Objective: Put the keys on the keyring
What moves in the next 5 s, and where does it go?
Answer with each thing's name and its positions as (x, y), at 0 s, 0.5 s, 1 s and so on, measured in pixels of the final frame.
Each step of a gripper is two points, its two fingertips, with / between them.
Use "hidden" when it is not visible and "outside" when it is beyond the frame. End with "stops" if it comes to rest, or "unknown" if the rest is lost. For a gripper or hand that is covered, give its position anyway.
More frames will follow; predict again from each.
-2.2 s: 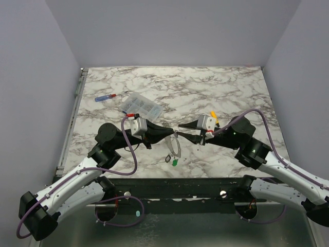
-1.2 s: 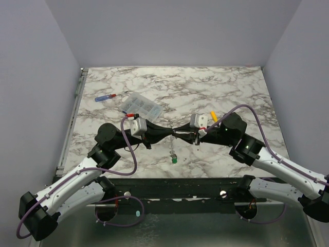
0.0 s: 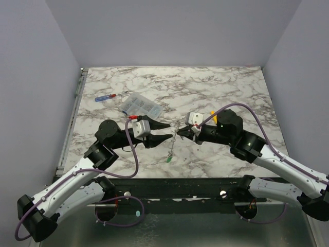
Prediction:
large flat metal keyring: (175, 138) (181, 141) (183, 143) (183, 143) (183, 142) (179, 138) (179, 140) (179, 141) (178, 141) (178, 143) (178, 145)
key with green tag: (169, 159) (176, 160) (179, 162) (181, 163) (181, 163) (180, 156) (180, 163) (178, 164) (177, 162) (174, 164) (176, 167)
key with black tag: (170, 155) (177, 157) (180, 159) (181, 160) (181, 160) (178, 154) (179, 160) (179, 160) (178, 159) (176, 161) (177, 164)
key with blue tag: (181, 137) (189, 140) (191, 144) (191, 145) (190, 144) (183, 135) (182, 137) (182, 137) (182, 138) (182, 142) (181, 145)
robot's left gripper: (170, 126)/(173, 134) (175, 125)/(176, 135) (184, 137)/(184, 144) (184, 137)/(184, 141) (185, 139)/(185, 139) (180, 130)/(180, 130) (179, 133)/(179, 133) (178, 134)/(179, 134) (178, 134)/(178, 134) (178, 135)/(178, 135) (179, 142)/(179, 142)
robot's right gripper: (177, 132)/(177, 132) (184, 134)/(184, 134) (185, 139)/(185, 139) (184, 141)/(184, 141) (185, 143)/(186, 137) (191, 136)/(195, 125) (183, 131)/(185, 124) (182, 131)/(184, 125) (180, 131)/(182, 124) (185, 134)/(187, 125) (182, 142)/(182, 138)

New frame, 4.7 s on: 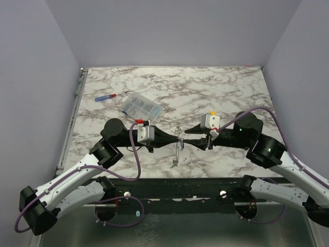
large flat metal keyring: (178, 144) (179, 146) (178, 145) (174, 138) (177, 137) (177, 140) (176, 139) (176, 141) (175, 141) (176, 141) (179, 142)
key with green tag: (174, 165) (178, 168) (179, 167) (176, 159) (177, 165) (177, 161) (172, 161) (176, 164) (173, 165) (176, 163) (182, 162)
key with black tag: (175, 162) (178, 165) (177, 164) (173, 155) (180, 161) (178, 159) (172, 158) (175, 160) (173, 160) (175, 159) (180, 159)
key with blue tag: (182, 145) (181, 145) (181, 145) (180, 137) (179, 136) (180, 137) (179, 138) (178, 138) (179, 139) (183, 140) (187, 142)
robot's left gripper: (179, 140)/(179, 140) (179, 142)/(179, 142) (178, 139)/(178, 139) (176, 132)/(176, 132) (176, 131)/(176, 131) (177, 132)/(177, 132) (177, 133)/(177, 133) (177, 133)/(177, 133) (176, 133)/(176, 133) (175, 131)/(176, 138) (173, 129)/(174, 140)
robot's right gripper: (183, 140)/(184, 132) (182, 141)/(182, 141) (181, 142)/(181, 142) (174, 143)/(174, 143) (176, 143)/(176, 142) (186, 137)/(188, 128) (179, 137)/(181, 129) (178, 137)/(179, 131) (177, 134)/(177, 134) (178, 133)/(178, 133) (184, 137)/(184, 137)

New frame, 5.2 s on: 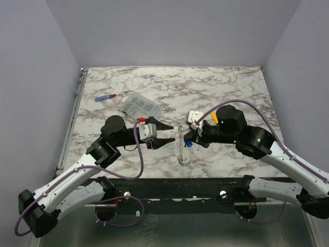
large flat metal keyring: (180, 143) (182, 143) (181, 144) (182, 143) (182, 146) (182, 146) (180, 143) (179, 145) (178, 146) (174, 145) (170, 139)
key with green tag: (181, 163) (178, 165) (176, 164) (175, 161) (182, 170) (182, 168) (177, 161) (174, 168) (169, 170) (169, 169) (168, 159)
key with black tag: (180, 160) (178, 161) (176, 162) (175, 159) (181, 167) (181, 165) (178, 160) (175, 163) (171, 165) (167, 162) (168, 157)
key with blue tag: (189, 143) (189, 145) (190, 145) (191, 146) (190, 146) (190, 146) (184, 142) (182, 144) (181, 144) (177, 142) (173, 137)
robot's left gripper: (174, 128)/(176, 139) (181, 130)/(181, 139) (185, 134)/(185, 140) (185, 139)/(185, 140) (186, 139)/(185, 141) (185, 140)/(185, 140) (183, 136)/(183, 136) (182, 138)/(182, 138) (181, 139)/(181, 139) (175, 135)/(175, 135) (172, 126)/(172, 126)
robot's right gripper: (184, 137)/(184, 137) (185, 139)/(185, 139) (185, 139)/(185, 139) (186, 139)/(186, 139) (185, 140)/(185, 140) (185, 140)/(185, 140) (189, 142)/(191, 131) (185, 137)/(186, 131) (181, 138)/(182, 133) (186, 136)/(187, 131) (183, 137)/(185, 129)

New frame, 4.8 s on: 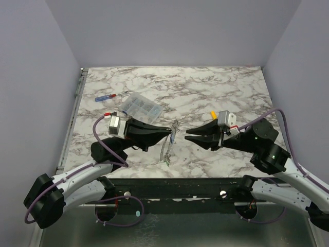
large flat metal keyring: (169, 140) (172, 137) (172, 136) (173, 133) (170, 131) (173, 132) (174, 132) (177, 136) (178, 135) (177, 134) (170, 125)
key with green tag: (168, 162) (170, 154) (167, 161) (166, 153) (160, 150) (165, 152) (167, 154) (175, 157) (174, 157) (171, 155) (169, 141)
key with black tag: (166, 159) (171, 152) (169, 158) (169, 151) (161, 146) (166, 148) (169, 150) (179, 155) (177, 154) (172, 152) (172, 141)
key with blue tag: (172, 138) (176, 136) (177, 132) (177, 129) (178, 127) (179, 126) (180, 125) (183, 126) (183, 125) (183, 124) (176, 113)
robot's left gripper: (170, 129)/(170, 129) (174, 125)/(174, 125) (176, 120)/(176, 120) (177, 119)/(177, 119) (177, 119)/(177, 119) (177, 119)/(177, 119) (178, 119)/(178, 119) (179, 122)/(179, 123) (175, 120)/(176, 128) (153, 105)/(164, 122) (129, 103)/(149, 110)
robot's right gripper: (185, 136)/(186, 131) (180, 141)/(182, 126) (175, 138)/(178, 126) (175, 131)/(177, 125) (174, 129)/(175, 125) (177, 127)/(178, 123) (176, 127)/(178, 123) (180, 130)/(182, 126) (180, 133)/(182, 129) (180, 126)/(182, 123) (170, 115)/(173, 113)

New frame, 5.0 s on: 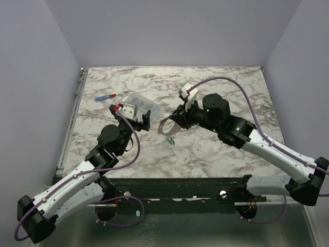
large flat metal keyring: (170, 125) (162, 120) (166, 122) (182, 135) (187, 140) (183, 138) (178, 135) (177, 134) stops
key with green tag: (169, 141) (159, 135) (160, 136) (179, 152) (186, 160) (182, 158) (177, 156) stops
key with black tag: (172, 141) (161, 134) (161, 135) (183, 151) (193, 160) (190, 158) (187, 155) stops
key with blue tag: (176, 113) hidden (175, 122) (182, 131) (183, 134) (178, 127) (173, 121) (172, 119) (171, 120) (171, 121) (167, 123)
robot's left gripper: (129, 103)/(150, 110) (114, 106)/(136, 109) (112, 106)/(134, 108) (113, 106)/(134, 109) (113, 107)/(135, 110) stops
robot's right gripper: (170, 116)/(173, 113) (159, 109)/(162, 107) (165, 111)/(168, 110) (185, 122)/(189, 122) (178, 132)/(182, 131) (177, 123)/(181, 122) (171, 109)/(184, 114) (177, 122)/(181, 122) (172, 121)/(179, 122) (168, 119)/(175, 119) (162, 122)/(169, 122)

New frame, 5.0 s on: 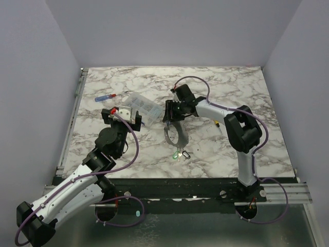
large flat metal keyring: (176, 134) (170, 133) (169, 133) (169, 133) (173, 132) (182, 131) (182, 131) (183, 137) stops
key with green tag: (176, 156) (176, 153) stops
key with blue tag: (168, 122) (156, 124) (152, 125) (153, 124) (157, 122) (170, 116) (170, 116) (173, 120) stops
robot's right gripper: (163, 121)/(170, 121) (152, 121)/(159, 121) (163, 127)/(173, 124) (157, 131)/(166, 129) (165, 125)/(174, 124) (171, 126)/(181, 124) (171, 133)/(179, 131) (174, 146)/(182, 145) (171, 110)/(187, 108) (201, 92)/(220, 92) (215, 113)/(233, 115)

